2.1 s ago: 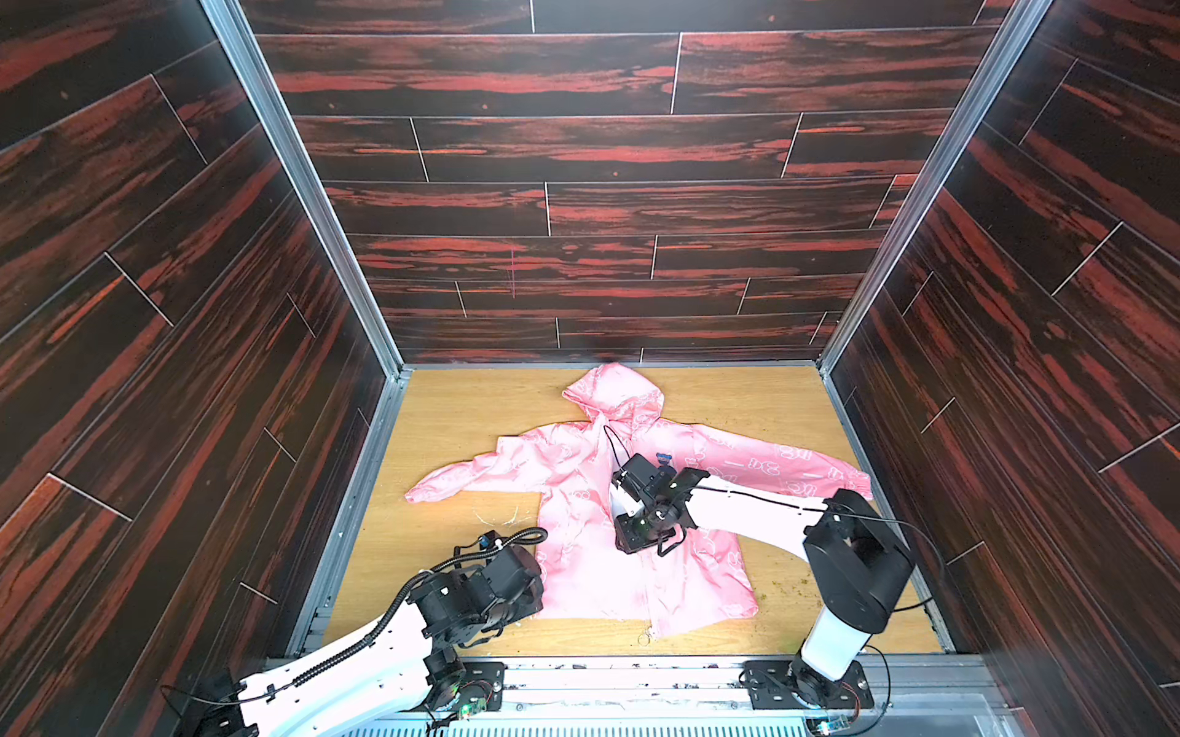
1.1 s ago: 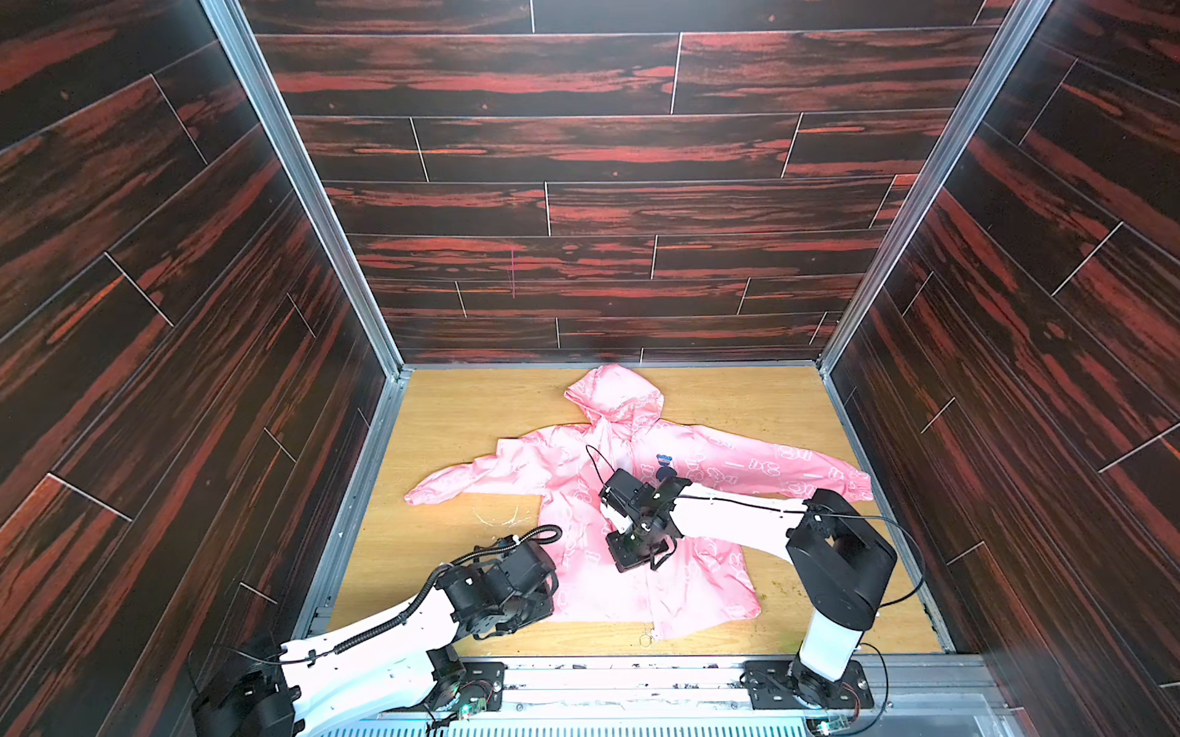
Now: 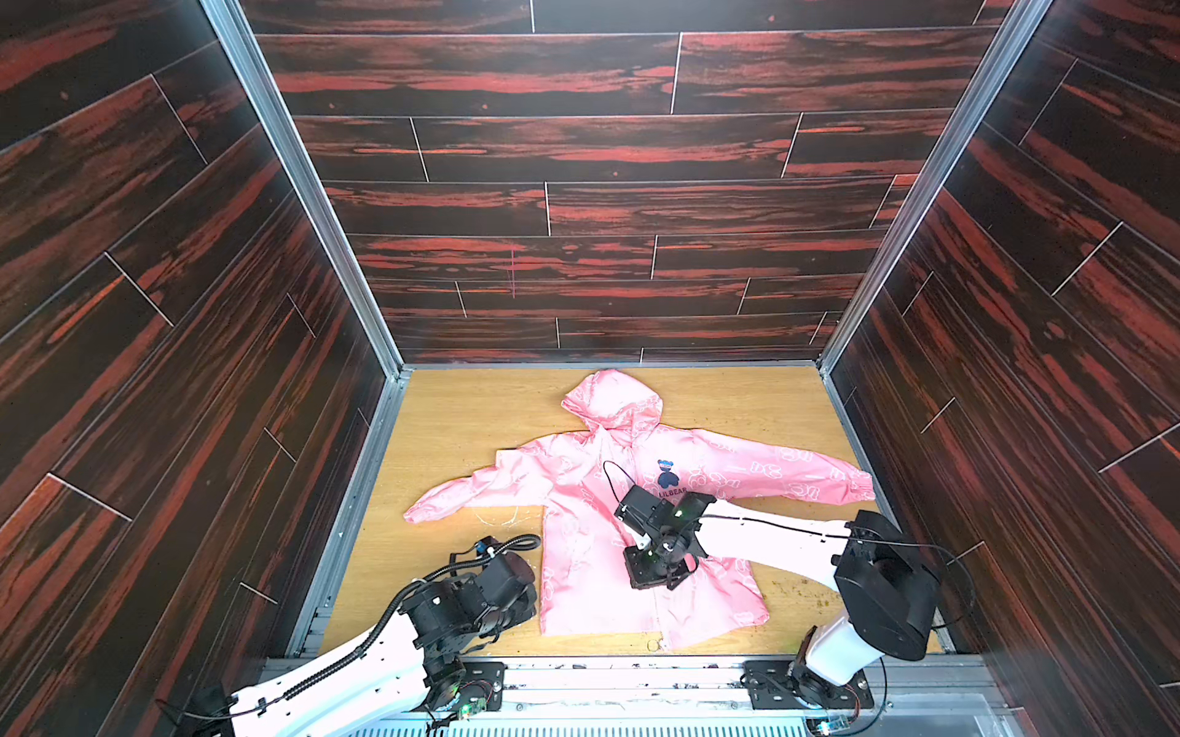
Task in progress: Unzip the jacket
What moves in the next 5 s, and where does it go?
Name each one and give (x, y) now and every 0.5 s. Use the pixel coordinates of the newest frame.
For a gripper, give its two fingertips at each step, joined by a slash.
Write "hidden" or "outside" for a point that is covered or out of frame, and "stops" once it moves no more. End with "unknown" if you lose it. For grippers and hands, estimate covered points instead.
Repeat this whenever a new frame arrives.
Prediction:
left gripper: (535, 604)/(529, 614) (544, 601)/(540, 612) (555, 595)/(551, 604) (568, 590)/(564, 599) (566, 596)/(561, 605) (551, 610)/(548, 617) (549, 609)/(545, 617) (544, 608)/(540, 616) (535, 511)/(540, 532) (562, 432)/(565, 450) (595, 411)/(590, 418)
right gripper: (631, 580)/(638, 588) (638, 468)/(643, 483) (603, 433)/(608, 443) (598, 422)/(603, 430) (599, 418)/(604, 425) (593, 417)/(597, 423) (579, 436)/(584, 441) (593, 454)/(597, 458) (599, 459)/(602, 463) (619, 446)/(623, 451) (639, 427)/(643, 433)

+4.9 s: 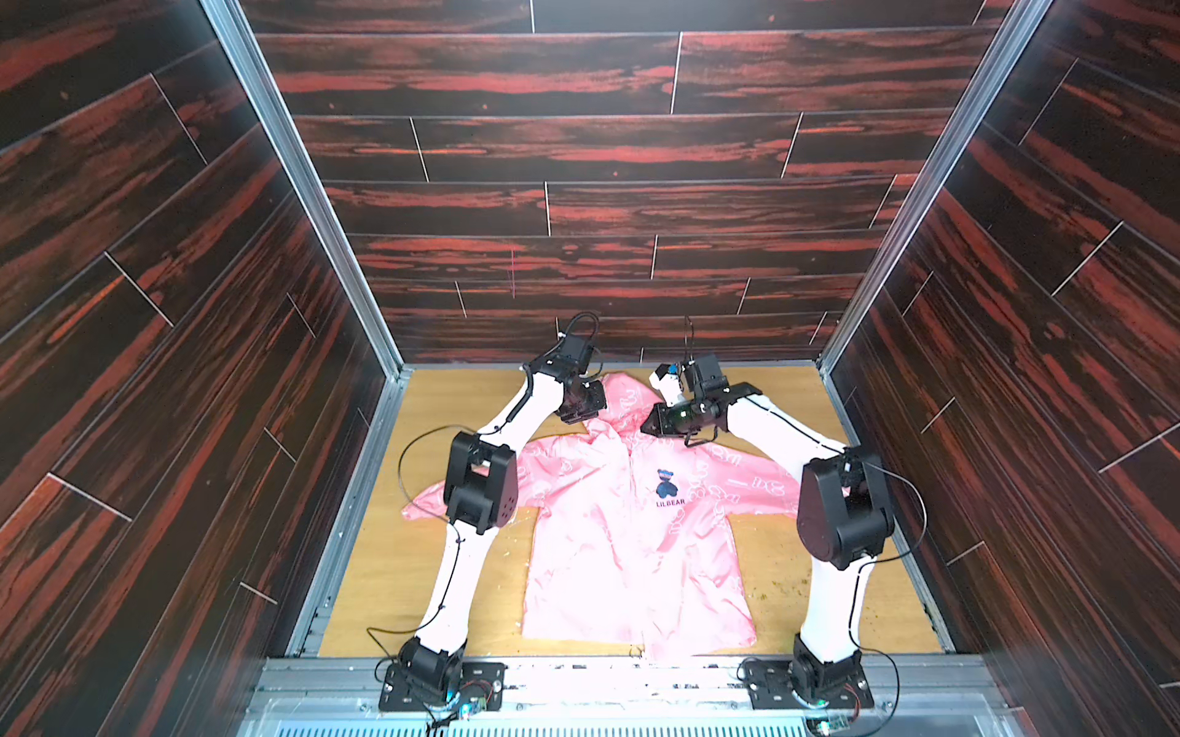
left gripper: (599, 407)/(594, 415) (578, 427)/(574, 434) (524, 417)/(524, 441) (498, 509)/(490, 523) (483, 496)/(478, 510) (485, 497)/(479, 512) (468, 497)/(461, 510) (463, 496)/(454, 507) (459, 505)/(450, 514) stops
right gripper: (642, 427)/(645, 433) (629, 427)/(634, 433) (619, 435)/(624, 441) (614, 444)/(619, 450) (621, 455)/(627, 461) (623, 457)/(629, 462) (625, 459)/(631, 464) (625, 462)/(631, 468) (627, 468)/(632, 474) stops

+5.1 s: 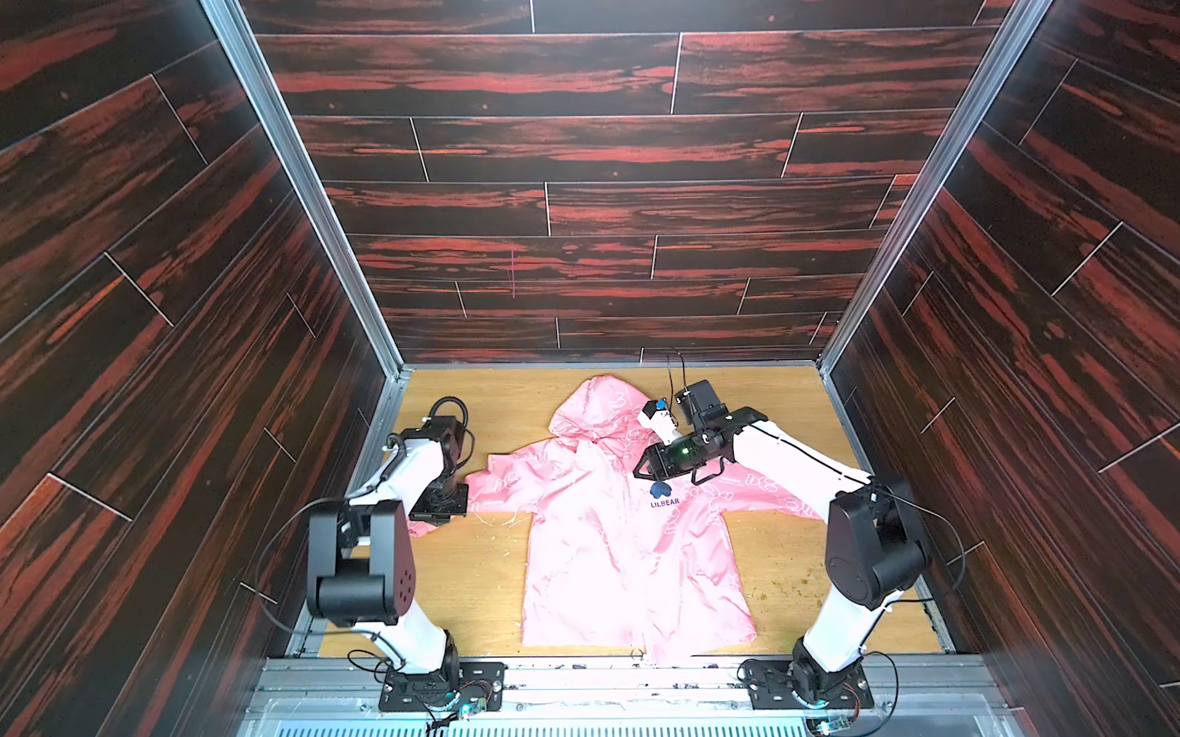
left gripper: (459, 509)/(448, 520) (465, 506)/(452, 517) (466, 510)/(454, 520) (466, 527)/(459, 536) (465, 512)/(459, 521) (465, 497)/(459, 506) (472, 500)/(468, 509) (443, 475)/(428, 511) (386, 427)/(402, 456) (480, 500)/(478, 524) (504, 514)/(488, 525)

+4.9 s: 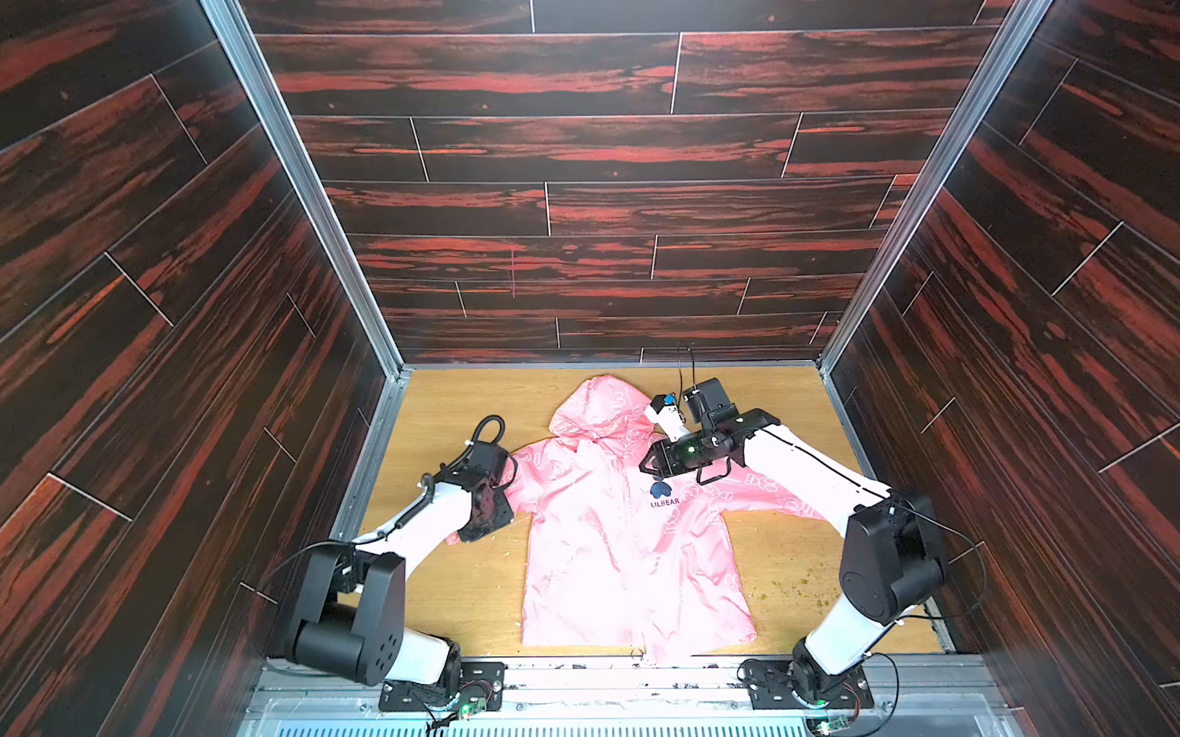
left gripper: (509, 518)/(492, 529) (474, 489)/(458, 503) (439, 461)/(423, 477) (495, 459)/(479, 472) (536, 426)/(519, 441) (557, 400)/(542, 416) (580, 412)/(570, 423) (586, 408)/(578, 416) (555, 366)/(556, 392) (477, 411)/(487, 455) (437, 455)/(452, 483)
right gripper: (638, 466)/(643, 472) (643, 467)/(649, 473) (649, 468)/(654, 473) (615, 427)/(620, 432) (590, 441)/(595, 446) (588, 448)/(594, 451) (599, 449)/(604, 454) (610, 448)/(615, 453) (649, 428)/(657, 440) (733, 423)/(739, 457) (776, 481)/(765, 509)

